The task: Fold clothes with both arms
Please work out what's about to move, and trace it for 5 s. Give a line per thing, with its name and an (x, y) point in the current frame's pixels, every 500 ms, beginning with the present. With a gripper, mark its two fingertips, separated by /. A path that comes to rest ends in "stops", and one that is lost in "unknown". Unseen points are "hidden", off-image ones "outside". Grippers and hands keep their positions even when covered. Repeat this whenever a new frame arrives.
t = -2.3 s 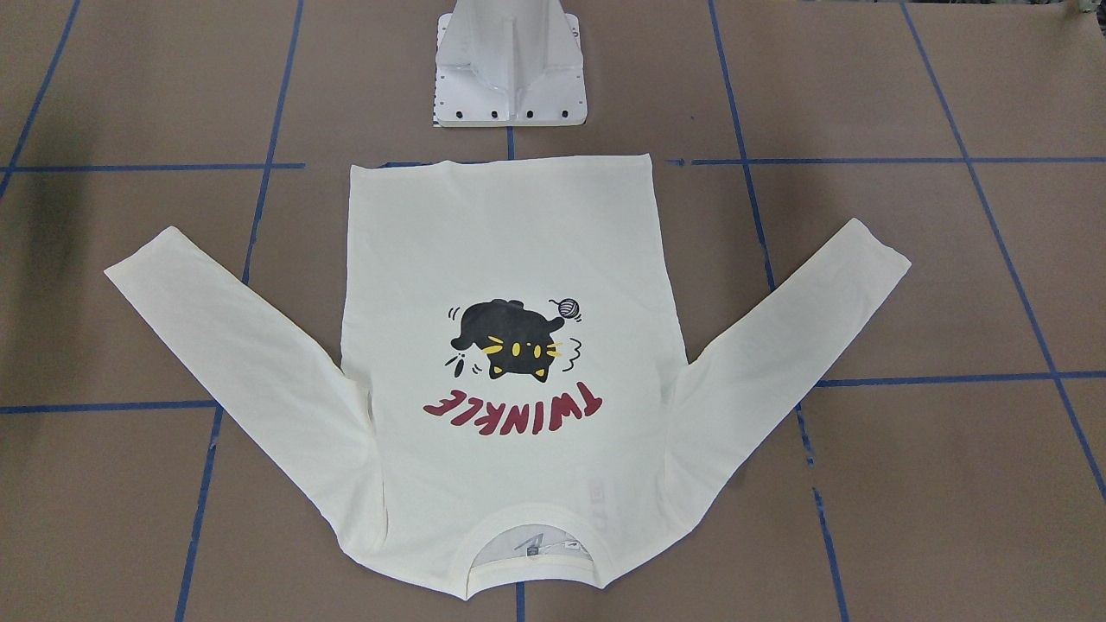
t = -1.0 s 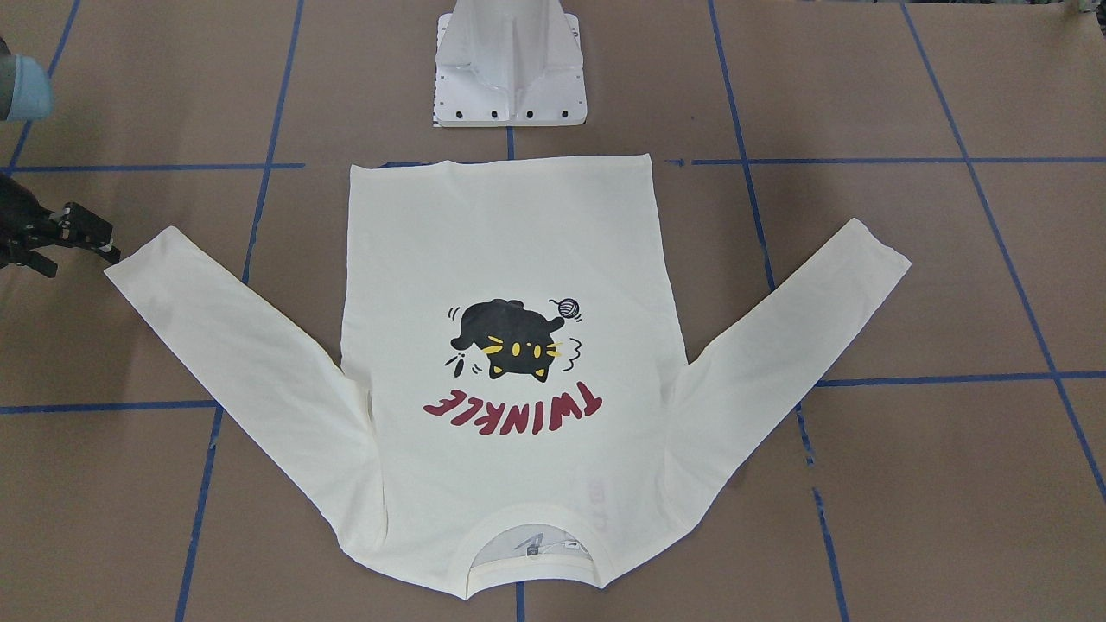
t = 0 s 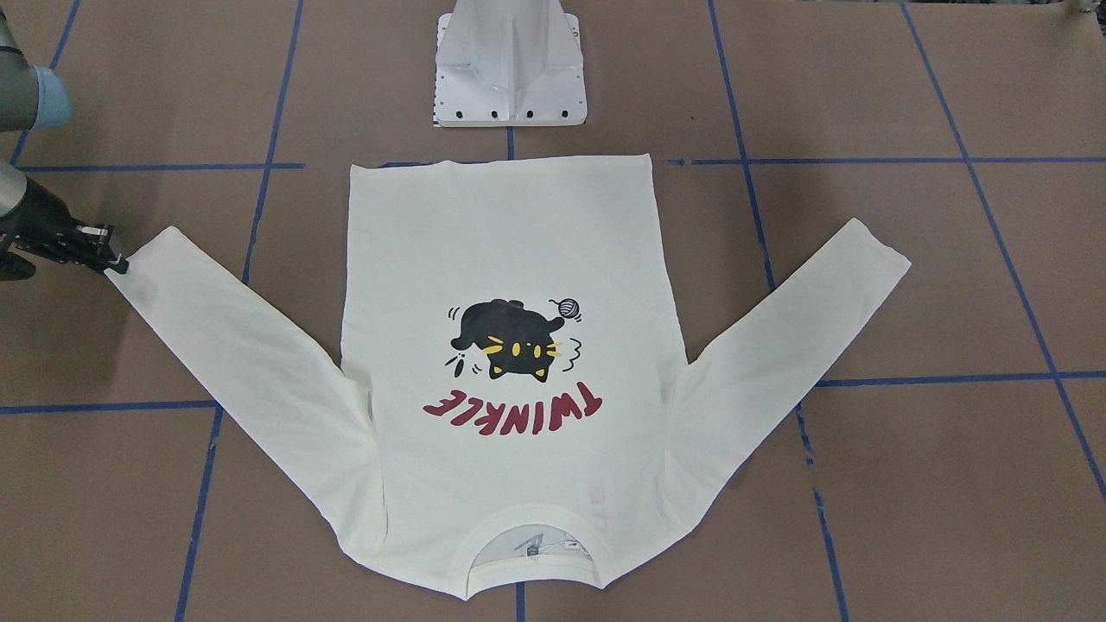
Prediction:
white long-sleeved shirt: (513, 368) (523, 370) (533, 371) (542, 373) stops
robot's left gripper: outside outside outside outside outside outside/(1085, 238) (991, 273)/(941, 267) (933, 269)/(892, 266) (913, 266)/(877, 263) (899, 267)/(894, 267) (882, 257)/(881, 257)
robot's right gripper: (132, 269)/(103, 271) (133, 271)/(132, 271) (248, 268)/(248, 268) (471, 293)/(470, 293) (680, 278)/(677, 278) (735, 262)/(679, 271) (663, 267)/(600, 276) (591, 283)/(532, 288) (590, 274)/(531, 281) (590, 272)/(531, 279) (583, 262)/(524, 271)

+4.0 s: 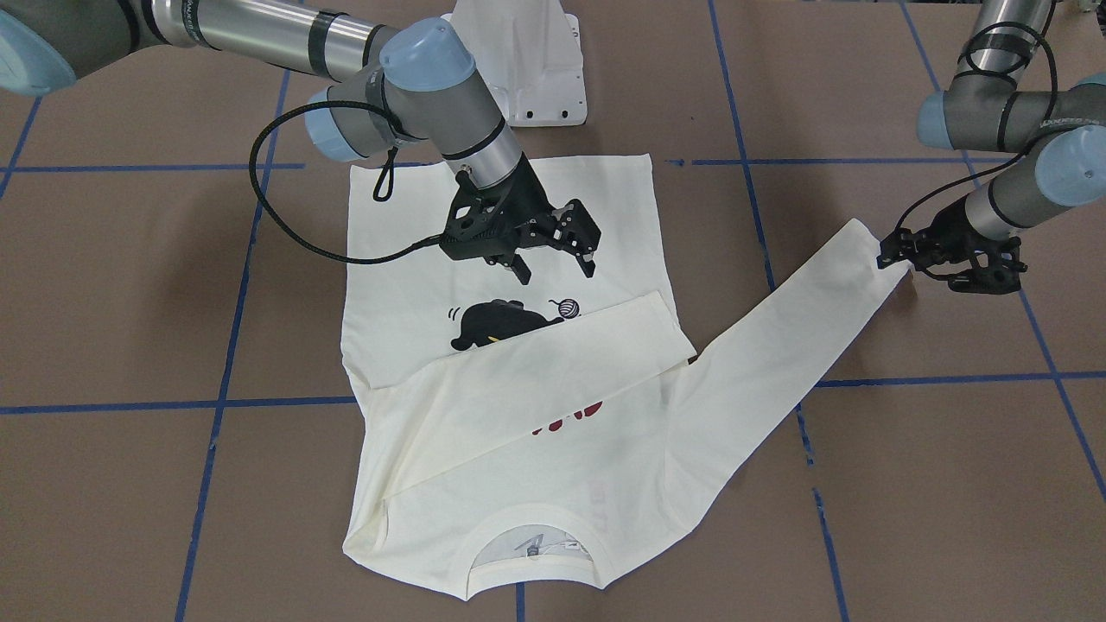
white long-sleeved shirt: (550, 371) (547, 373) (545, 374) (543, 375) (528, 376) (519, 376) stops
robot's left gripper: (914, 266)/(877, 263) (900, 267)/(893, 267) (884, 259)/(884, 259) (815, 244)/(814, 244) (626, 301)/(625, 301) (388, 311)/(387, 311) (418, 320)/(383, 320) (603, 290)/(554, 284) (665, 269)/(618, 262) stops
robot's right gripper: (590, 274)/(531, 281) (590, 272)/(531, 279) (584, 264)/(526, 272) (488, 259)/(432, 267) (269, 272)/(212, 286) (158, 257)/(104, 274) (168, 257)/(113, 274) (315, 237)/(262, 242) (407, 190)/(359, 183) (399, 174)/(361, 162) (375, 179)/(349, 170)

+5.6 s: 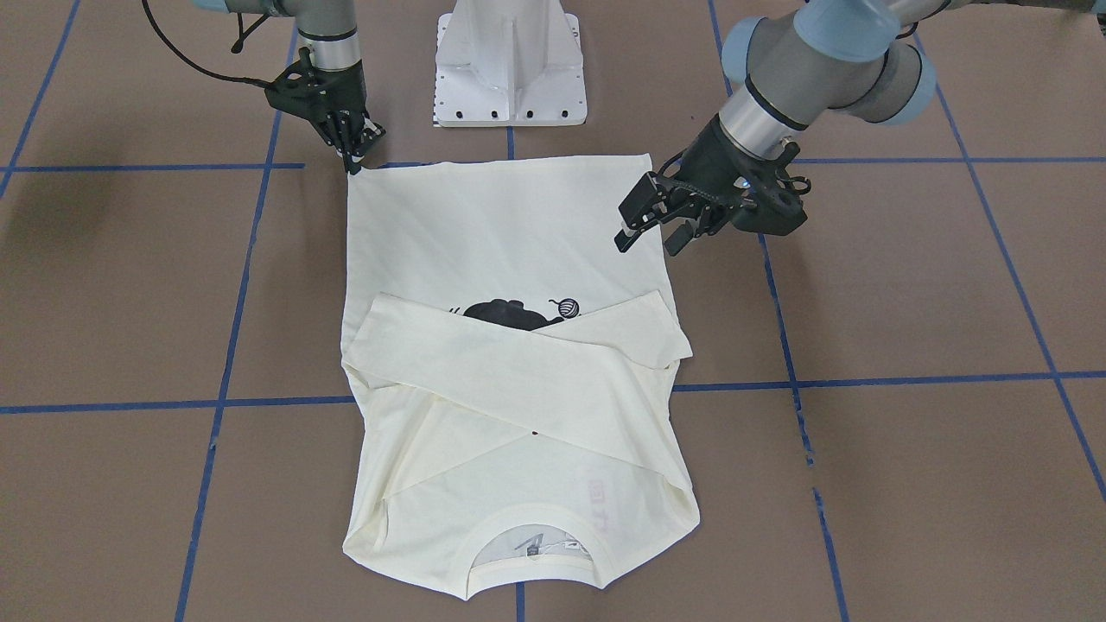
white long-sleeved shirt: (515, 375) (515, 375) (515, 375) (515, 370) (515, 361) (514, 351) (507, 329) (508, 354) (510, 376) (511, 389) (511, 402)
robot's left gripper: (666, 251)/(621, 247) (669, 196)/(632, 203) (667, 166)/(634, 178) (662, 157)/(634, 168) (648, 160)/(644, 162) (640, 130)/(640, 131) (638, 109)/(637, 109) (638, 185)/(637, 186) (693, 308)/(693, 308) (721, 394)/(720, 394) (710, 420)/(709, 420)
robot's right gripper: (355, 173)/(354, 173) (368, 157)/(367, 156) (371, 155)/(369, 154) (370, 155)/(368, 154) (368, 155)/(367, 155) (369, 125)/(367, 125) (354, 116)/(353, 116) (360, 191)/(359, 190) (335, 327)/(334, 326) (328, 426)/(326, 426) (339, 447)/(337, 447)

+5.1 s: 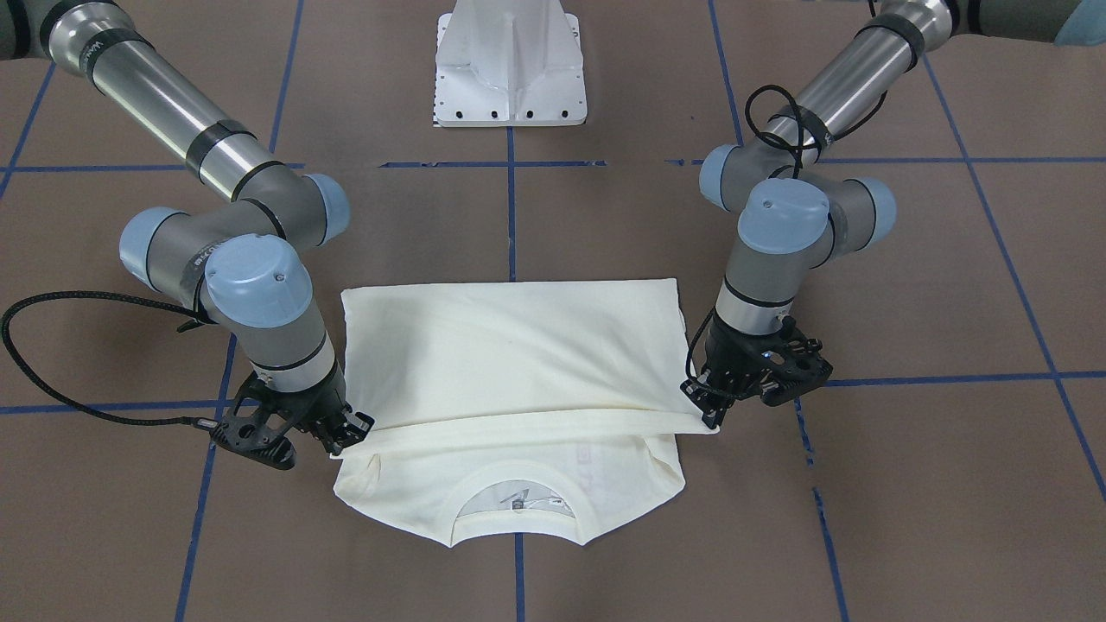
white long-sleeved shirt: (512, 404) (513, 407) (512, 409) (511, 410) (510, 411) (510, 411) (510, 411) (510, 411) (468, 367) (410, 258) (391, 218)
robot's left gripper: (711, 422)/(710, 423) (717, 429)/(713, 431) (722, 425)/(700, 434) (716, 418)/(684, 430) (709, 412)/(677, 422) (709, 412)/(677, 422) (709, 411)/(678, 422) (708, 411)/(677, 422) (704, 407)/(674, 417) (686, 349)/(657, 355) (628, 267)/(598, 274)
robot's right gripper: (339, 448)/(337, 448) (336, 453)/(335, 453) (329, 458)/(327, 457) (325, 410)/(305, 404) (331, 341)/(302, 326) (365, 320)/(341, 303) (365, 319)/(340, 301) (347, 310)/(343, 307) (333, 243)/(332, 242) (349, 77)/(348, 77) (379, 60)/(356, 56)

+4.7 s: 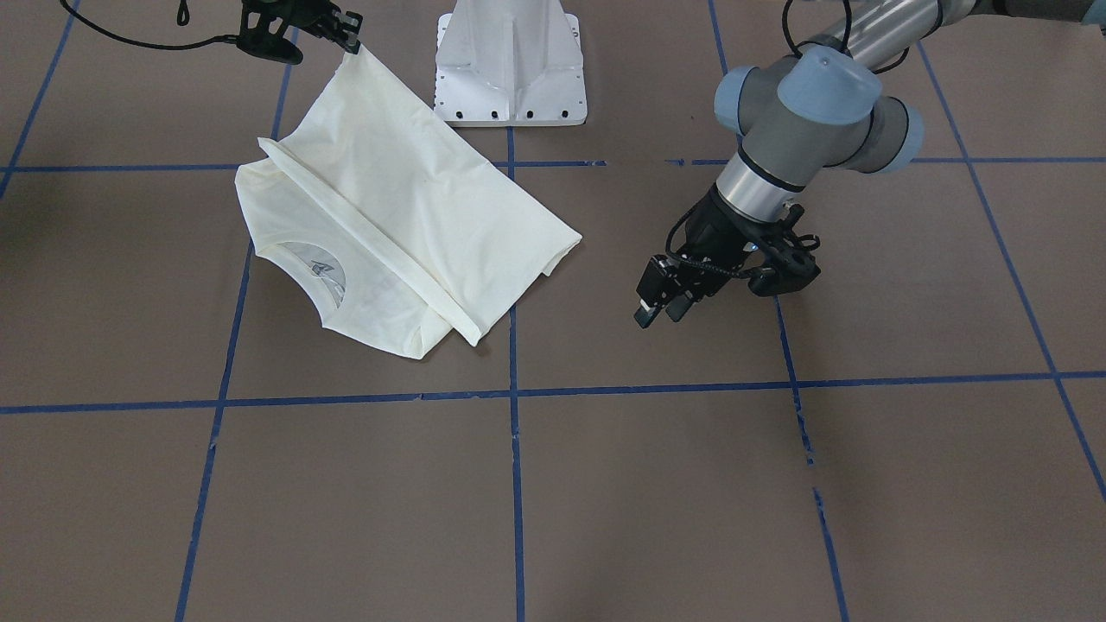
white long-sleeved shirt: (391, 218) (391, 219) (391, 220) (394, 222) (398, 224) (404, 230) (449, 288) (494, 345) (512, 368) stops
robot's left gripper: (671, 321)/(643, 326) (608, 245)/(580, 254) (580, 216)/(555, 230) (576, 218)/(552, 232) (570, 230)/(558, 236) (579, 255)/(579, 255) (627, 366)/(626, 366) (637, 490)/(635, 491) (670, 403)/(649, 412) (687, 377)/(667, 384) (690, 379)/(670, 386)
robot's right gripper: (357, 52)/(355, 51) (385, 76)/(350, 70) (376, 114)/(333, 104) (379, 133)/(337, 122) (377, 136)/(335, 124) (373, 144)/(332, 132) (389, 145)/(348, 134) (402, 146)/(360, 137) (452, 187)/(406, 177) (490, 211)/(436, 207) (476, 222)/(421, 223)

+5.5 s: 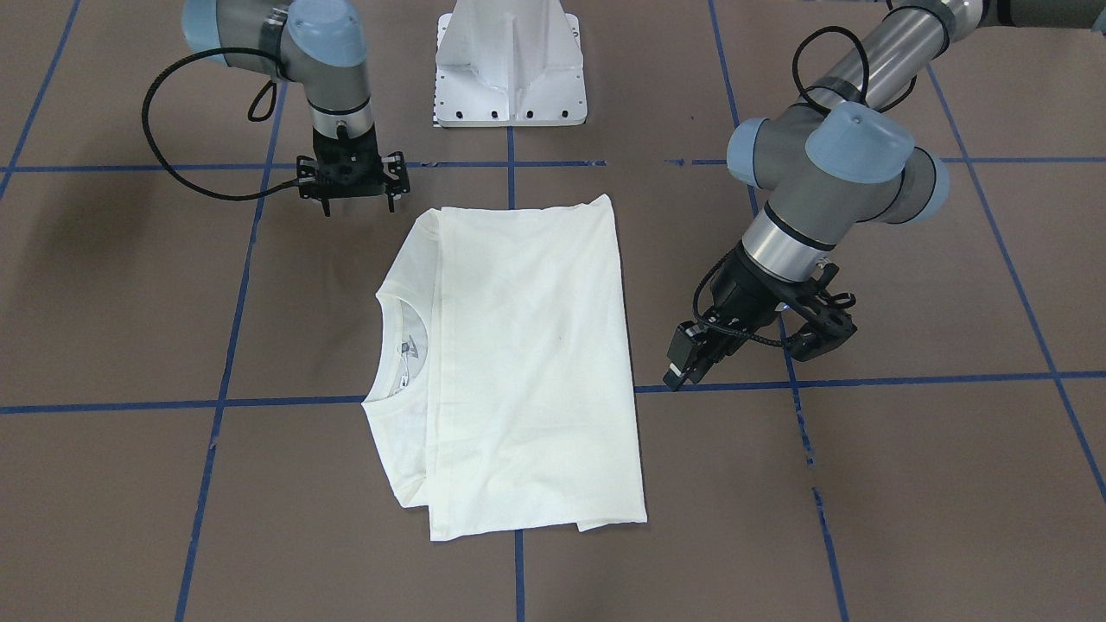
robot's left gripper: (690, 379)/(670, 386) (688, 378)/(669, 385) (691, 378)/(671, 385) (692, 378)/(672, 385) (691, 376)/(672, 383) (695, 374)/(676, 381) (680, 330)/(662, 336) (638, 241)/(623, 247) (609, 201)/(595, 208) (606, 198)/(593, 204) (598, 193)/(597, 194)
robot's right gripper: (390, 209)/(332, 213) (424, 206)/(367, 204) (457, 221)/(415, 203) (457, 223)/(425, 203) (453, 222)/(432, 208) (444, 219)/(443, 218) (447, 207)/(446, 207) (441, 190)/(440, 189) stops

